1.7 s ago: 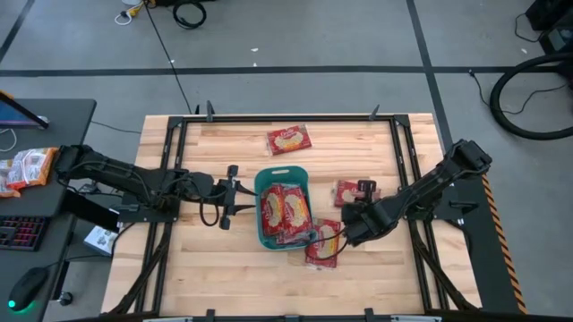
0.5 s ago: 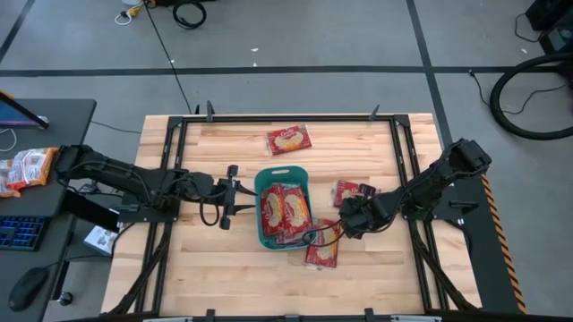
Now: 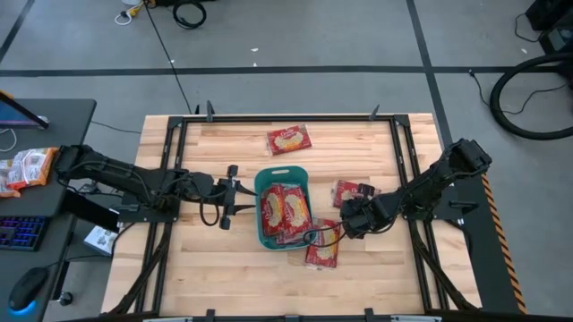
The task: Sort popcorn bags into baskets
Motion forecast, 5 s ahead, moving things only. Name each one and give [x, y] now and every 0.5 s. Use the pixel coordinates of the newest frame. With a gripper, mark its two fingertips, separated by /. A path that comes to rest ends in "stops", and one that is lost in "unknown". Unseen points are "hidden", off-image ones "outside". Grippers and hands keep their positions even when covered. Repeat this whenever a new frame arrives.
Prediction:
robot's left gripper: [258, 195]/[256, 206] [258, 196]/[257, 206] [271, 195]/[270, 205] [279, 194]/[278, 204] [280, 195]/[279, 206] [277, 198]/[276, 209] [274, 198]/[272, 210] [272, 201]/[270, 213] [277, 199]/[275, 210] [291, 193]/[290, 205] [290, 198]/[289, 209]
robot's right gripper: [350, 210]/[352, 206] [350, 207]/[350, 206] [348, 206]/[348, 206] [345, 204]/[345, 204] [347, 205]/[347, 204] [349, 212]/[353, 201] [350, 207]/[355, 195] [353, 203]/[353, 203] [352, 201]/[352, 200] [354, 200]/[354, 200] [359, 209]/[364, 199]

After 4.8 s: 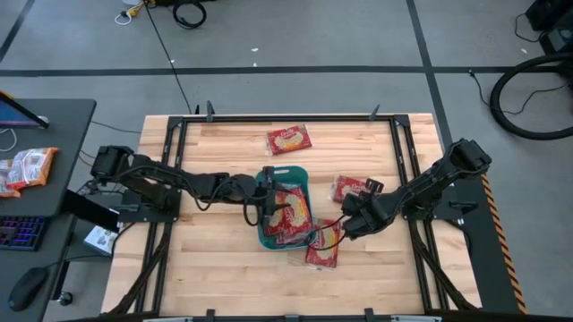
red popcorn bag: [355, 192] [355, 193] [356, 193] [357, 193] [356, 193] [352, 198] [344, 205] [329, 205] [314, 206] [299, 210] [290, 215]
robot's left gripper: [292, 193]/[291, 205] [287, 201]/[285, 212] [285, 205]/[282, 216] [285, 206]/[282, 217] [286, 206]/[283, 217] [291, 203]/[289, 217] [292, 202]/[289, 219] [291, 204]/[288, 222] [276, 202]/[273, 221] [260, 194]/[259, 210] [247, 185]/[247, 199]
robot's right gripper: [355, 205]/[358, 199] [374, 215]/[377, 201] [379, 214]/[378, 202] [374, 213]/[374, 203] [373, 207]/[373, 207] [366, 205]/[366, 205] [355, 195]/[355, 195] [342, 180]/[343, 180] [329, 187]/[329, 186] [298, 193]/[298, 193] [279, 197]/[279, 197]

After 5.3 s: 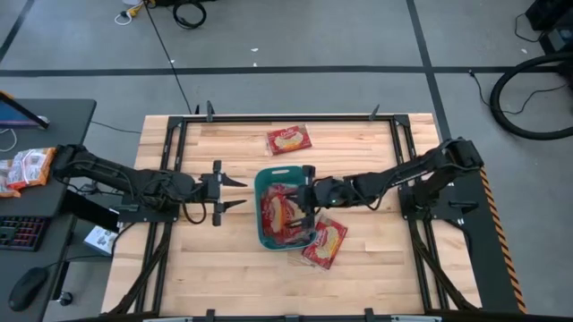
robot's right gripper: [283, 196]/[283, 196] [292, 186]/[293, 181] [304, 195]/[305, 187] [335, 222]/[335, 214] [338, 236]/[340, 228] [331, 224]/[333, 217] [326, 217]/[328, 211] [328, 215]/[329, 215] [329, 206]/[329, 206] [331, 221]/[332, 216] [336, 239]/[336, 232]

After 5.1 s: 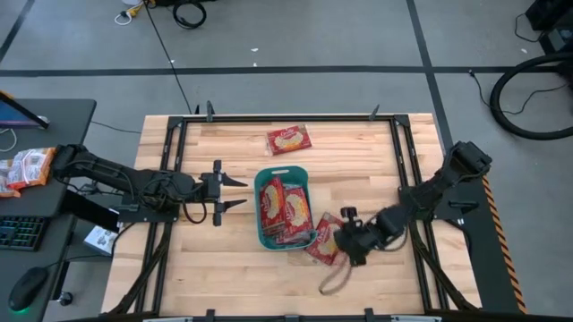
red popcorn bag: [326, 239] [324, 240] [320, 238] [315, 237] [315, 233] [316, 230] [317, 231] [315, 230] [314, 231] [311, 233] [307, 234]
teal plastic basket: [285, 207] [284, 207] [280, 207] [277, 206] [276, 206] stops
robot's left gripper: [248, 186]/[248, 200] [248, 186]/[248, 200] [248, 186]/[248, 200] [249, 187]/[249, 201] [264, 194]/[264, 208] [289, 214]/[288, 228] [295, 220]/[292, 234] [293, 222]/[289, 235] stops
robot's right gripper: [337, 242]/[336, 235] [337, 248]/[335, 242] [332, 244]/[332, 242] [327, 243]/[327, 243] [326, 240]/[326, 240] [324, 231]/[324, 231] [332, 241]/[331, 235] [335, 236]/[331, 229] [333, 232]/[330, 226] [323, 234]/[320, 228] [321, 237]/[318, 231]

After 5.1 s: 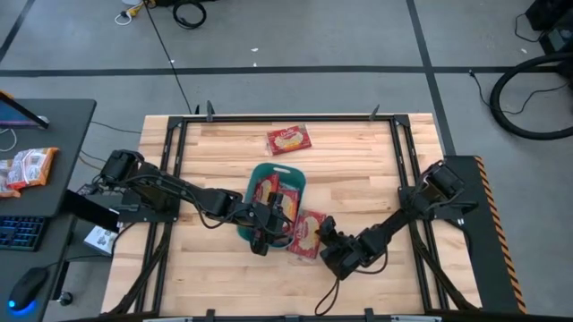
red popcorn bag: [306, 234] [304, 234] [303, 233] [304, 225] [295, 215] [285, 210] [275, 206] stops
robot's left gripper: [292, 222]/[288, 235] [290, 222]/[286, 235] [285, 219]/[280, 233] [272, 210]/[269, 223] [259, 198]/[258, 213] [256, 198]/[254, 213] [256, 198]/[255, 213] [256, 198]/[254, 213] [255, 198]/[254, 213] [254, 198]/[252, 213] [253, 192]/[252, 207]
robot's right gripper: [319, 238]/[316, 231] [313, 237]/[311, 233] [313, 236]/[313, 236] [315, 227]/[315, 227] [309, 215]/[309, 215] [296, 210]/[296, 210] [284, 208]/[284, 207] [284, 210]/[282, 205] [298, 185]/[297, 177] [303, 158]/[302, 150] [313, 145]/[315, 136]

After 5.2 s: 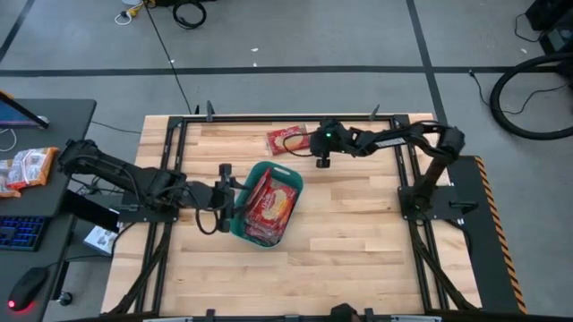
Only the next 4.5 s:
red popcorn bag: [288, 140] [288, 140] [291, 135] [293, 138] [295, 139] [298, 141] [317, 157] [321, 161] [320, 165] [319, 170]
robot's right gripper: [309, 147]/[310, 137] [303, 149]/[304, 139] [306, 145]/[306, 144] [311, 138]/[311, 138] [308, 149]/[310, 142] [302, 144]/[305, 137] [335, 169]/[338, 161] [325, 153]/[328, 145] [323, 148]/[327, 141] [323, 156]/[326, 149]

